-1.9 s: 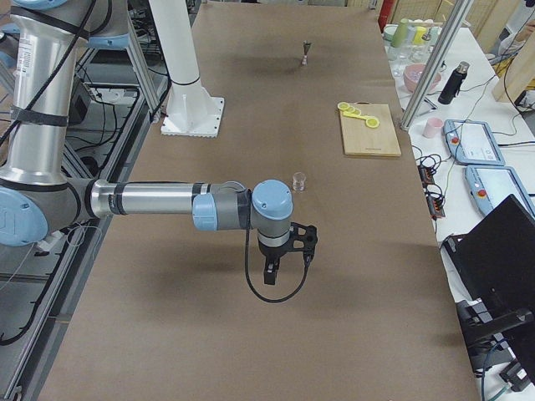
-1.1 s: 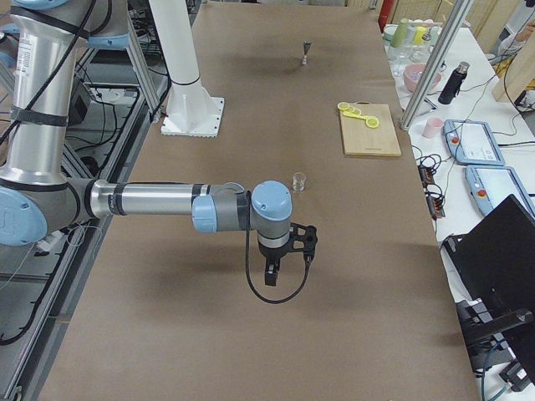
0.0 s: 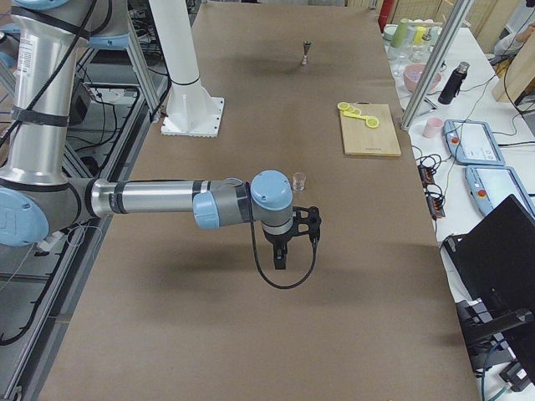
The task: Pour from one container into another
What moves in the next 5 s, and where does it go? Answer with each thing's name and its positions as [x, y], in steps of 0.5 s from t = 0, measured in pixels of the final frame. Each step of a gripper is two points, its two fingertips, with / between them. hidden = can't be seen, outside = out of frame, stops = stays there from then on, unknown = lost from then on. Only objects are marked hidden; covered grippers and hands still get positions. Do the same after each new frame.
robot's left gripper: outside outside/[309, 2] [299, 8]/[306, 13] [297, 13]/[303, 17] [291, 26]/[296, 32] [280, 34]/[284, 39] [282, 34]/[285, 40] [287, 35]/[290, 42] [290, 38]/[293, 45] [293, 37]/[297, 44] [295, 41]/[299, 48]
robot's right gripper: [283, 235]/[282, 264] [285, 232]/[289, 260] [283, 222]/[295, 247] [286, 206]/[301, 227] [286, 189]/[302, 208] [282, 188]/[301, 202] [281, 189]/[302, 199] [277, 192]/[300, 197] [281, 195]/[304, 199] stops

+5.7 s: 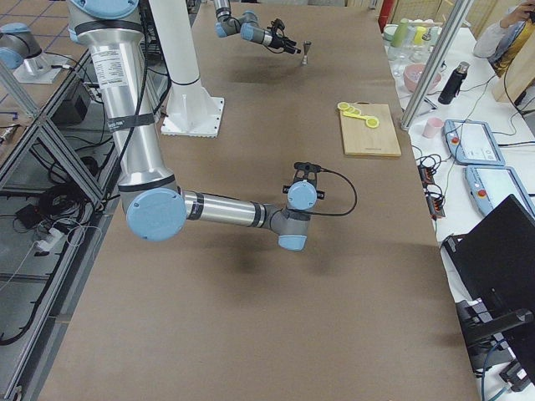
robot's left gripper: [296, 45]/[301, 52] [299, 45]/[303, 53] [301, 49]/[306, 57] [304, 47]/[308, 54] [306, 48]/[310, 56] [307, 50]/[312, 57] [308, 50]/[312, 56] [308, 50]/[311, 56] [309, 52]/[311, 55] [310, 52]/[311, 54] [314, 45]/[316, 47]
robot's right gripper: [293, 190]/[316, 193] [289, 186]/[311, 189] [287, 183]/[308, 187] stops

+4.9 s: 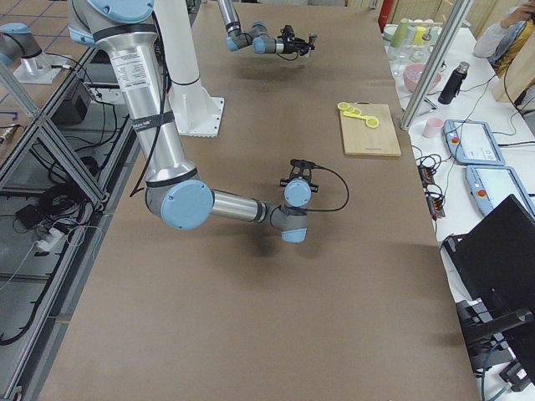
steel jigger: [310, 46] [313, 46] [316, 54] [314, 67] [307, 79] [302, 86] [297, 88] [291, 93] [283, 96] [277, 97] hidden
robot's left gripper: [313, 47]/[314, 49] [316, 43]/[317, 46] [319, 54]/[320, 57] [320, 70]/[319, 73] [311, 85]/[308, 87] [308, 90]/[305, 92] [302, 94]/[299, 96] [298, 98]/[295, 99] [283, 104]/[279, 105] [282, 102]/[278, 104] [287, 98]/[284, 100]
robot's right gripper: [291, 181]/[310, 185] [292, 182]/[309, 184] [292, 182]/[308, 185] [291, 182]/[307, 185] [292, 183]/[305, 185] [293, 183]/[304, 185] [295, 179]/[306, 181] [299, 169]/[310, 171] [301, 157]/[312, 158] [300, 136]/[312, 138] [294, 116]/[306, 118]

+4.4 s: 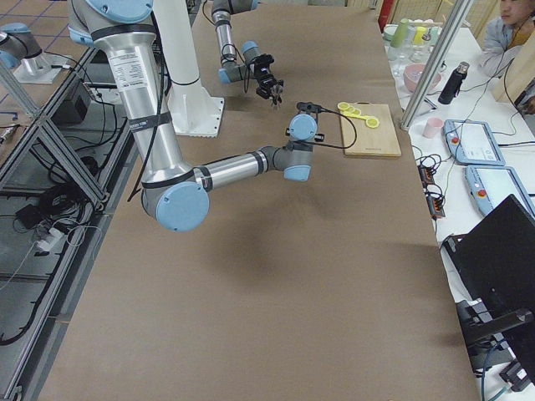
robot's right gripper: [300, 138]/[312, 140] [296, 118]/[307, 120] [282, 108]/[293, 108] [276, 106]/[288, 104] [277, 103]/[289, 102] [280, 100]/[292, 99] [283, 97]/[295, 96] [281, 97]/[292, 97] [275, 97]/[287, 97] stops

